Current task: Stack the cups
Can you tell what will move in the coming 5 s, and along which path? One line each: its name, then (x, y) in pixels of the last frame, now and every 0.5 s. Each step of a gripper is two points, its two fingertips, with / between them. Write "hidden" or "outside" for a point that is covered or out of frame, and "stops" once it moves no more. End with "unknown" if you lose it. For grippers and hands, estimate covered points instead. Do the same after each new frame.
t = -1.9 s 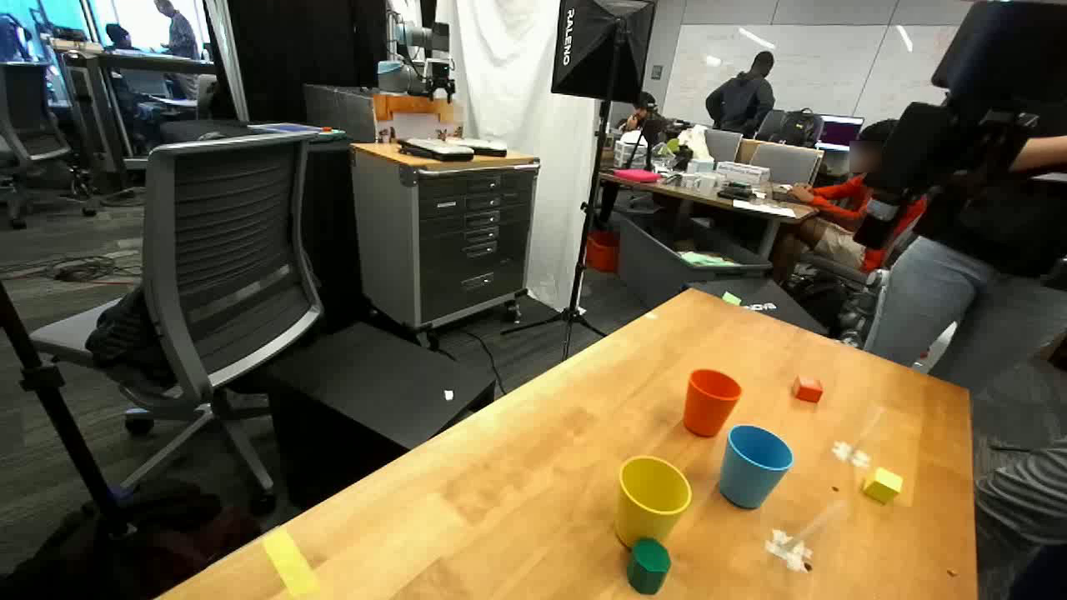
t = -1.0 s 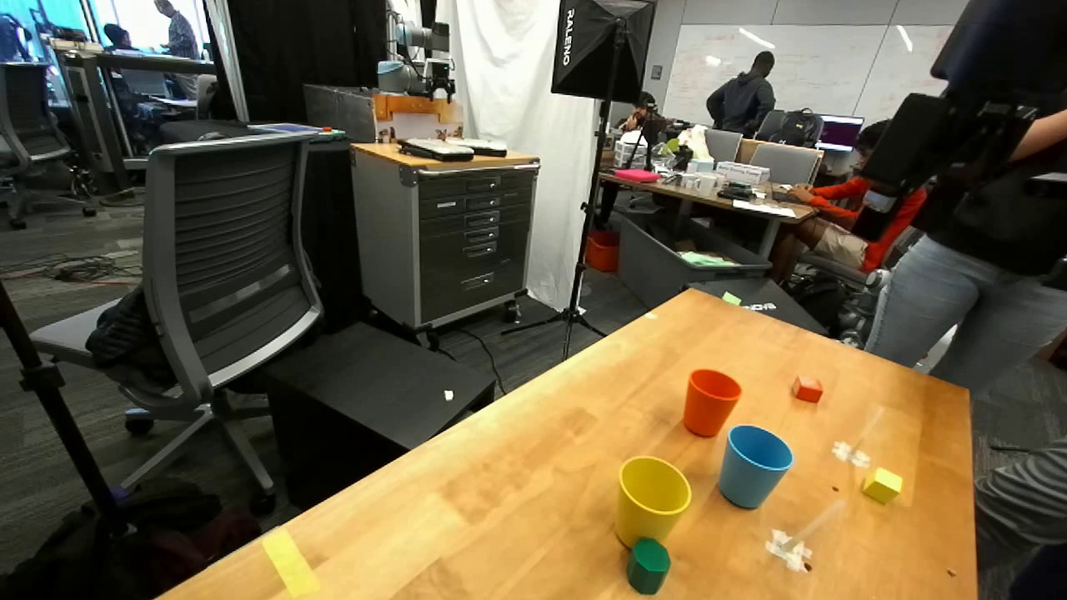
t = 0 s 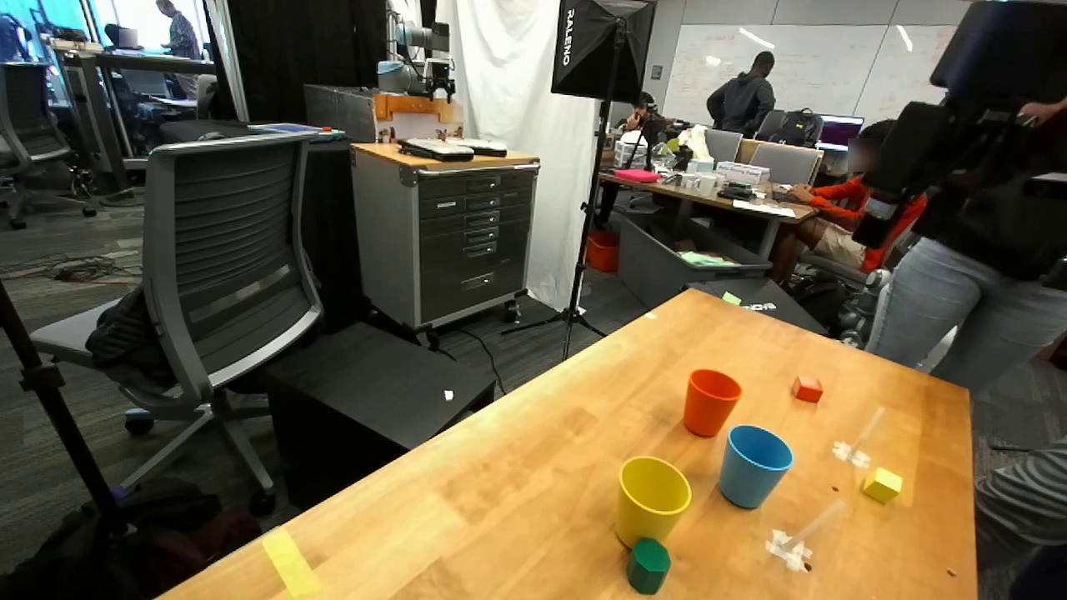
gripper: (921, 232)/(867, 243) (921, 233)/(867, 243) (922, 244)/(867, 255) (893, 268)/(836, 281) (856, 265)/(795, 276) (823, 268)/(762, 276) (780, 273)/(719, 281) (757, 306)/(696, 314) (754, 337)/(694, 348) (738, 345)/(680, 355) (726, 367)/(669, 375)

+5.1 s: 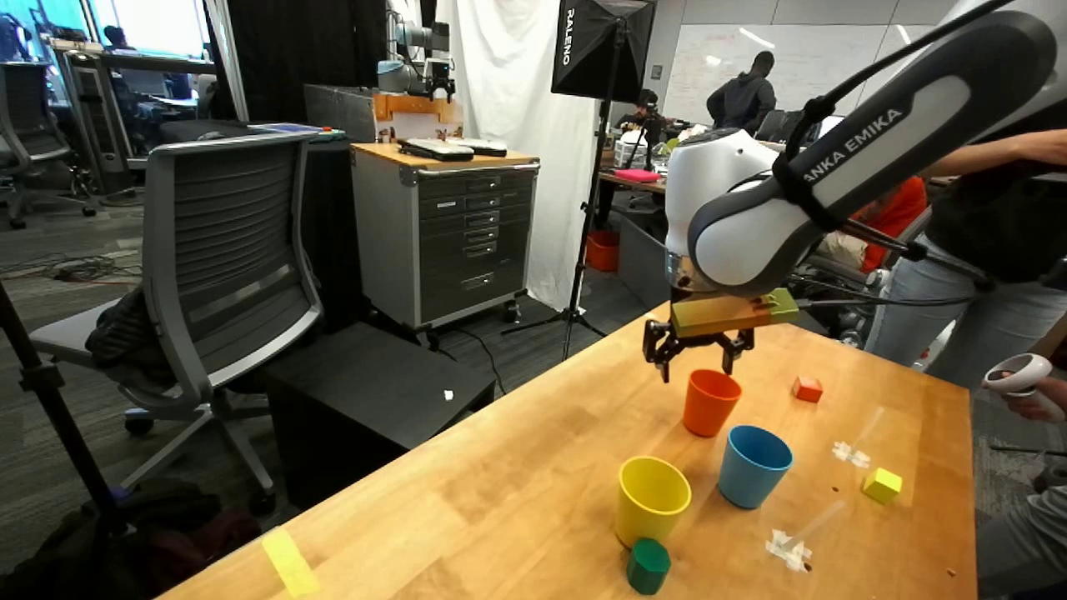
orange cup: (710, 402) (710, 402) (710, 402) (710, 402) (709, 399) (711, 393) (721, 376) (745, 352) (769, 356) (777, 378) (785, 400)
gripper: (725, 371)/(668, 379) (714, 391)/(657, 400) (713, 389)/(657, 398) (702, 391)/(669, 395) (688, 394)/(685, 394) (688, 394)/(685, 394) (697, 374)/(694, 374) (722, 343)/(718, 344) (744, 355)/(741, 356) (750, 389)/(746, 391) (759, 405)/(756, 406)

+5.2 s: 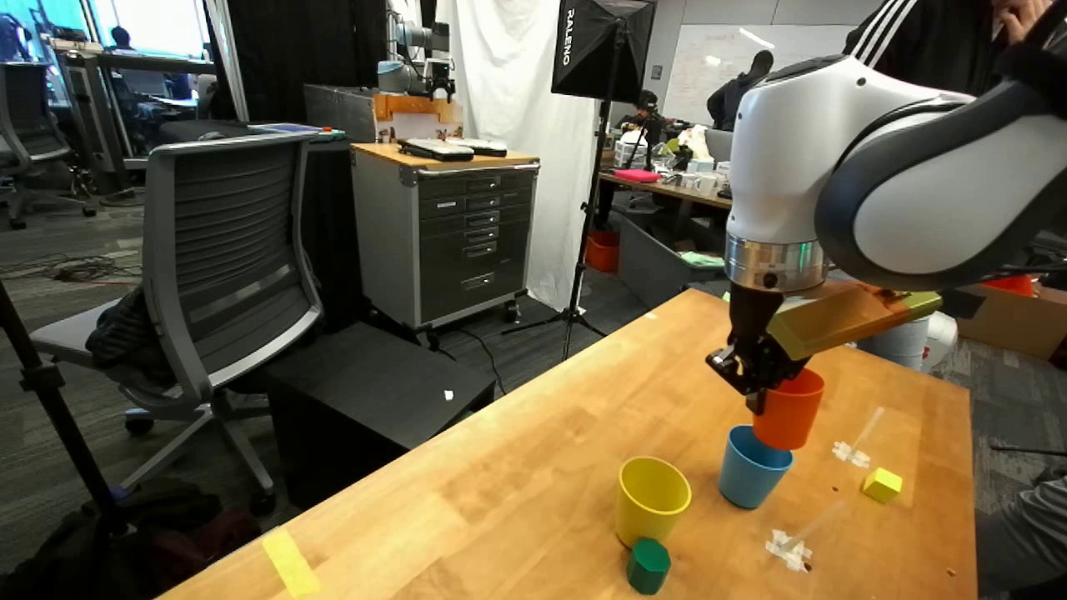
orange cup: (789, 408) (778, 416) (768, 424) (762, 430) (763, 449) stops
gripper: (759, 407)/(756, 408) (754, 417)/(751, 419) (743, 423)/(740, 424) (737, 423)/(732, 425) (751, 412)/(712, 429) (758, 398)/(700, 423) (745, 376)/(685, 402) (737, 372)/(680, 403) (735, 396)/(684, 438) (733, 430)/(687, 482) (727, 457)/(691, 521)

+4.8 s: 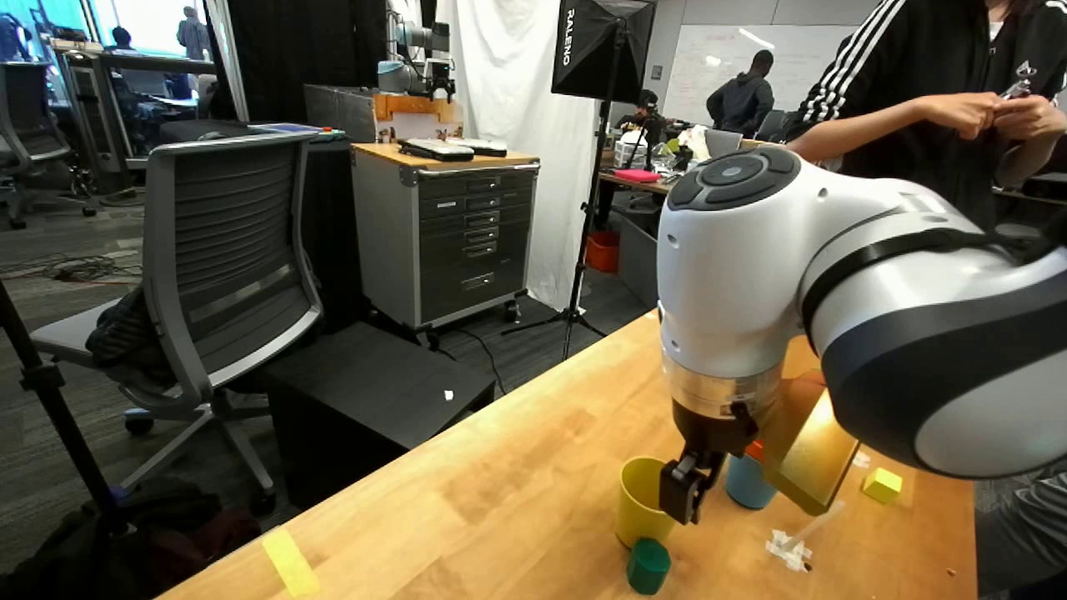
yellow cup: (652, 502) (652, 502) (652, 502) (652, 502) (652, 502) (653, 496) (653, 485) (651, 477) (649, 472) (653, 463) (659, 451)
gripper: (730, 453)/(690, 513) (719, 446)/(686, 509) (702, 432)/(670, 494) (691, 423)/(658, 480) (685, 420)/(652, 475) (685, 434)/(661, 474) (676, 446)/(670, 455) (667, 437)/(663, 444) (665, 435)/(662, 440) (671, 428)/(668, 433) (676, 414)/(674, 416)

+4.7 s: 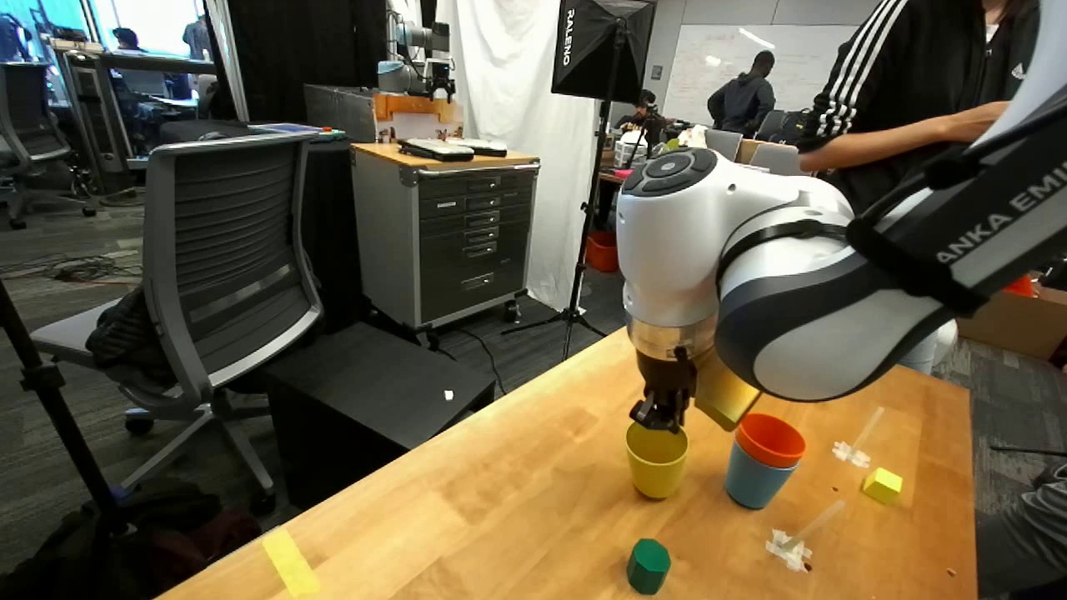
yellow cup: (657, 458) (660, 444) (664, 423) (672, 367) (720, 374) (767, 381) (787, 391) (805, 400) (798, 400) (789, 403) (780, 409)
gripper: (674, 423)/(671, 427) (678, 411)/(676, 413) (682, 396)/(680, 398) (691, 336)/(688, 338) (735, 325)/(732, 326) (793, 349)/(790, 351) (824, 367)/(821, 368) (831, 369)/(828, 370) (824, 369)/(821, 371) (811, 368)/(808, 370) (806, 375)/(803, 377)

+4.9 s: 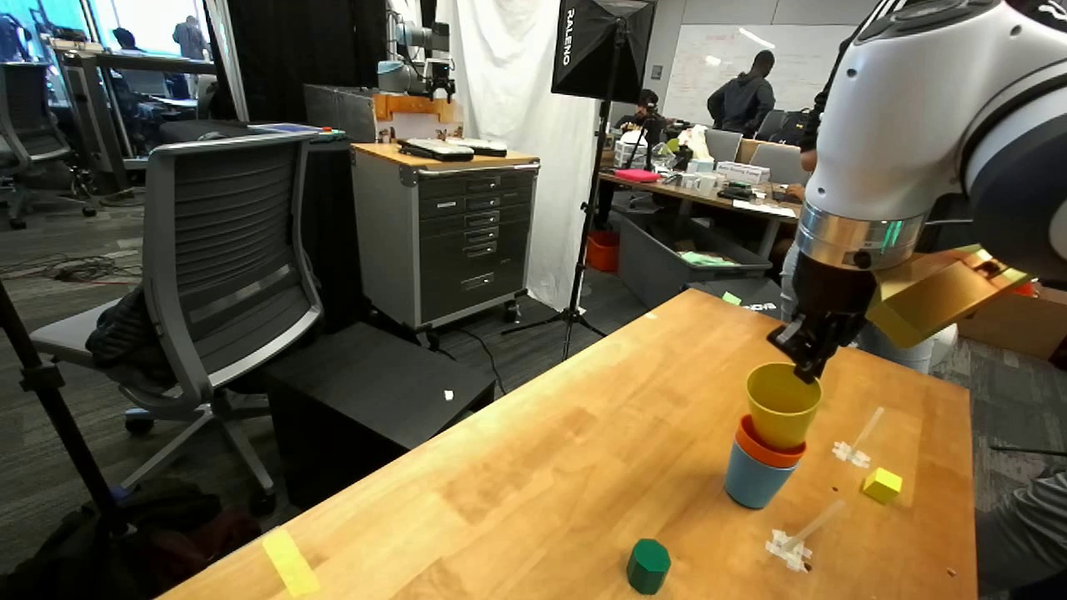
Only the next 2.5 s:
yellow cup: (782, 405) (776, 419) (771, 433) stops
gripper: (806, 373)/(804, 375) (803, 381)/(800, 382) (815, 373)/(786, 390) (824, 349)/(768, 380) (815, 325)/(758, 355) (820, 334)/(764, 371)

